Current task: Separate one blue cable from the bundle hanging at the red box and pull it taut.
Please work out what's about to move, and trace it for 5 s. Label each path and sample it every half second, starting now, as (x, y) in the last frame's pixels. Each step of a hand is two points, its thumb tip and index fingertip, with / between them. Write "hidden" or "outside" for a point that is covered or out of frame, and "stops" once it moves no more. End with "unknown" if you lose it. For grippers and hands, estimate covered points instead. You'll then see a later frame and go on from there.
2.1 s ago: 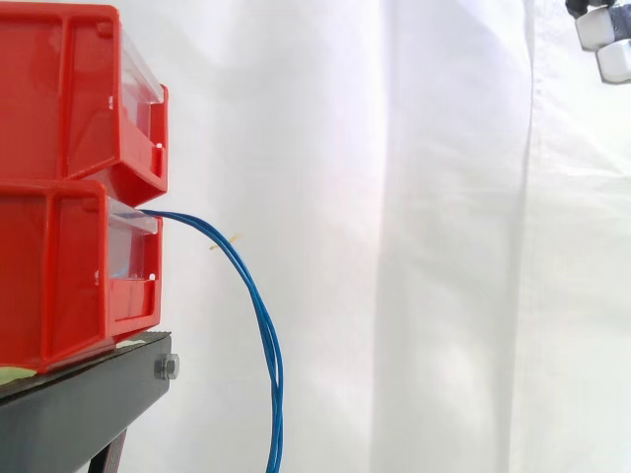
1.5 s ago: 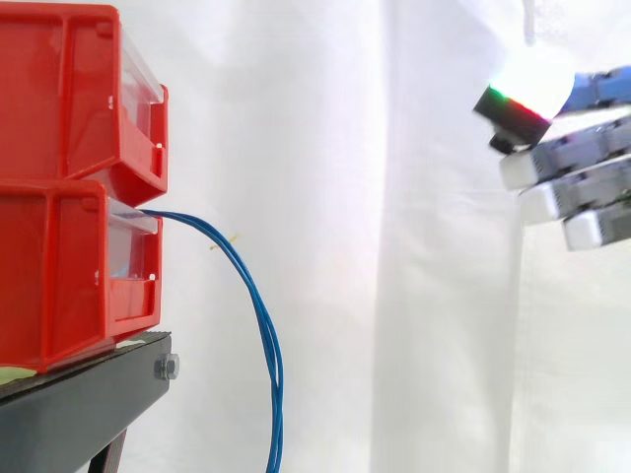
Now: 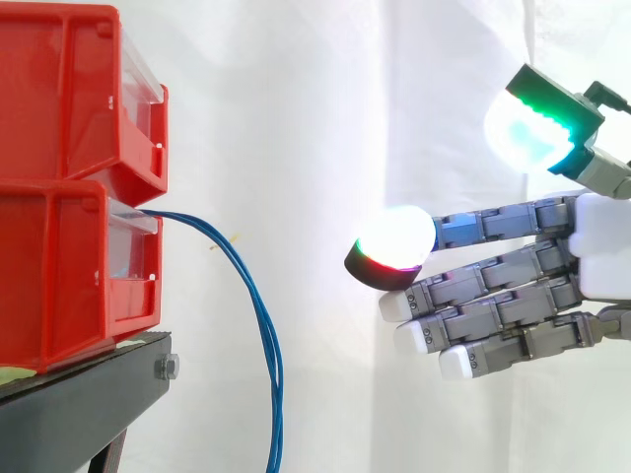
five-fingered robot hand: (508, 138)/(381, 236) (475, 162)/(354, 259) (428, 218)/(316, 309) (400, 235)/(287, 325) (377, 243)/(260, 333) (373, 261)/(251, 351) (374, 281)/(248, 371) (365, 256)/(236, 343) (351, 247)/(220, 332) (339, 259)/(204, 349) (327, 266)/(190, 362)

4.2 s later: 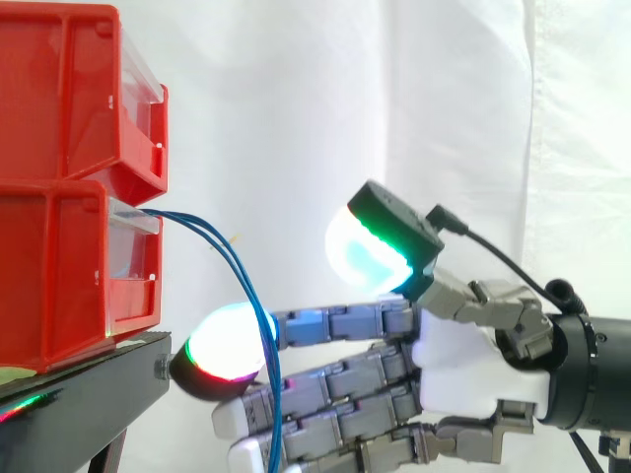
blue cable with yellow tag: (256, 299) (257, 298) (257, 298) (258, 297) (259, 296) (257, 292) (255, 289) (254, 295) (256, 298) (269, 298) (282, 294)
blue cable: (253, 301) (253, 301) (253, 301) (254, 300) (255, 299) (253, 295) (250, 292) (250, 298) (253, 300) (265, 300) (278, 296)
blue cable: (257, 297) (258, 296) (258, 296) (259, 296) (260, 295) (258, 291) (256, 288) (255, 293) (257, 296) (270, 296) (284, 292)
red plastic bin: (79, 102) (79, 102) (79, 102) (79, 102) (77, 100) (70, 94) (67, 91) (75, 98) (79, 102) stops
red plastic bin: (77, 273) (77, 273) (77, 273) (77, 273) (76, 272) (73, 265) (71, 261) (75, 269) stops
five-fingered robot hand: (346, 255)/(213, 341) (334, 262)/(199, 354) (319, 273)/(186, 378) (307, 286)/(187, 406) (307, 264)/(182, 386) (293, 212)/(168, 332) (287, 187)/(161, 306) (291, 204)/(170, 321) (298, 222)/(182, 341) (312, 233)/(202, 356) (324, 217)/(220, 340)

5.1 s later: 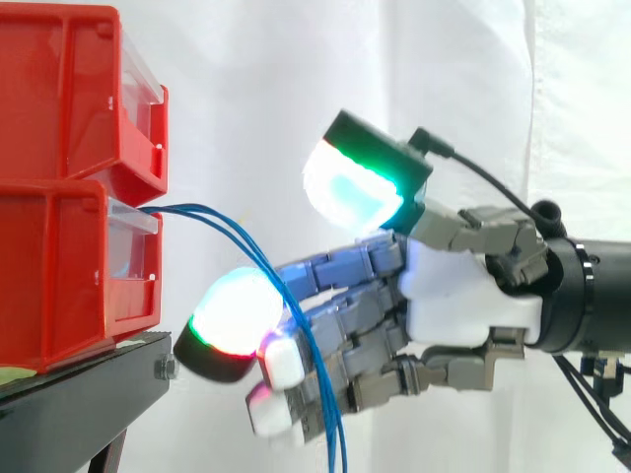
blue cable with yellow tag: (285, 290) (312, 271) (310, 275) (301, 280) (297, 281) (305, 283) (316, 282) (326, 277) (334, 269) (336, 250) (339, 230)
blue cable: (282, 293) (309, 275) (307, 279) (297, 287) (293, 289) (302, 288) (313, 284) (321, 280) (329, 273) (332, 252) (336, 231)
blue cable: (287, 288) (315, 269) (313, 272) (304, 278) (301, 280) (308, 282) (324, 281) (340, 275) (356, 267) (364, 252) (371, 237)
five-fingered robot hand: (325, 191)/(222, 312) (329, 151)/(237, 270) (330, 167)/(246, 282) (328, 186)/(248, 290) (325, 183)/(244, 286) (321, 183)/(238, 289) (317, 186)/(233, 292) (314, 182)/(228, 290) (313, 180)/(228, 282) (325, 187)/(249, 256) (336, 193)/(270, 230)

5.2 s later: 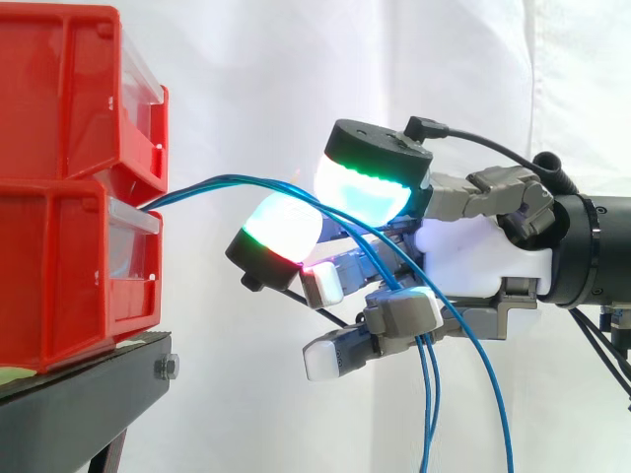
blue cable with yellow tag: (340, 223) (344, 217) (347, 211) (348, 210) (347, 211) (347, 216) (347, 226) (347, 235) (346, 240) (344, 245) (342, 249)
blue cable: (337, 223) (340, 217) (343, 211) (337, 227) (329, 248) (340, 257) (342, 258) (333, 263) (329, 268) (327, 271) (326, 273)
blue cable: (375, 232) (368, 226) (361, 220) (326, 247) (283, 282) (270, 298) (269, 297) (264, 298) stops
five-fingered robot hand: (341, 196)/(278, 220) (340, 188)/(287, 216) (339, 179)/(297, 212) (340, 171)/(299, 211) (341, 164)/(300, 210) (342, 161)/(304, 216) (344, 169)/(307, 228) (346, 179)/(311, 241) (345, 188)/(312, 249) (341, 199)/(310, 254) (337, 209)/(309, 260)

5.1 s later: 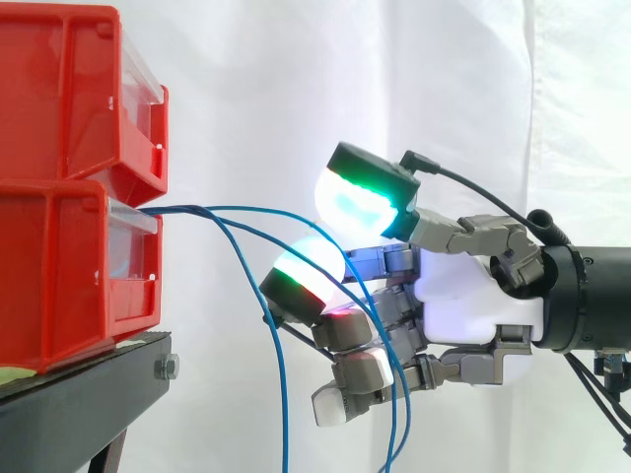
blue cable with yellow tag: (341, 250) (335, 258) (334, 268) (334, 279) (334, 282) (335, 279) (335, 276) (334, 277) (335, 272) stops
blue cable: (325, 274) (320, 280) (315, 286) (310, 292) (309, 295) (310, 296) (311, 297) (308, 295) (293, 300) (283, 303) (283, 303)
blue cable: (262, 300) (264, 300) (262, 301) (259, 302) (258, 303) (257, 303) (256, 303) (254, 303) (250, 304) stops
five-fingered robot hand: (336, 211)/(309, 261) (332, 231)/(311, 273) (336, 249)/(318, 287) (343, 268)/(326, 302) (347, 272)/(329, 310) (350, 268)/(329, 311) (353, 264)/(328, 313) (347, 268)/(329, 306) (344, 262)/(327, 296) stops

